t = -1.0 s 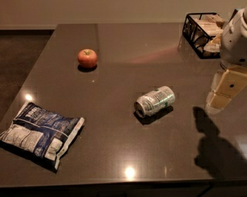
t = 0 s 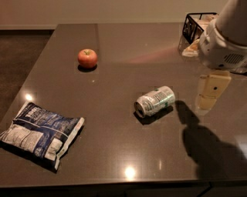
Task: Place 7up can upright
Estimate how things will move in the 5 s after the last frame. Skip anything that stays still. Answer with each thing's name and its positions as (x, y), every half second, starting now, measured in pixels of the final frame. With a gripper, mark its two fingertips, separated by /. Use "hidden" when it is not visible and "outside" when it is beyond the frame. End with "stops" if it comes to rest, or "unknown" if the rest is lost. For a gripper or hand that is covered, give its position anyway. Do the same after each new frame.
silver and green 7up can: (155, 102) (155, 102) (155, 102) (155, 102) (155, 102) (154, 102) (155, 99) (158, 92) (164, 77) (164, 69) (161, 65)
robot gripper: (201, 112)/(184, 54) (192, 115)/(169, 62) (183, 118)/(157, 68) (175, 120)/(148, 73) (167, 123)/(139, 77) (156, 117)/(139, 89) (151, 112)/(140, 89) (152, 103)/(143, 81) (156, 84)/(152, 65) (153, 72)/(151, 57) (151, 66)/(150, 53)

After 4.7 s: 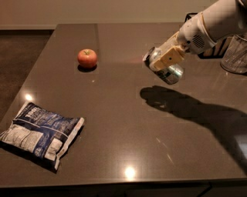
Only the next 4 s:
silver and green 7up can: (164, 66) (160, 64) (156, 63) (153, 61) (150, 62) (149, 64) (149, 65) (149, 66) (152, 67)
robot gripper: (152, 68)/(151, 54) (150, 65)/(150, 52) (147, 62)/(150, 50) (145, 59)/(150, 49) (144, 59)/(150, 49) (143, 62)/(149, 52) (143, 63)/(149, 53) (142, 64)/(153, 52) (139, 67)/(164, 49)

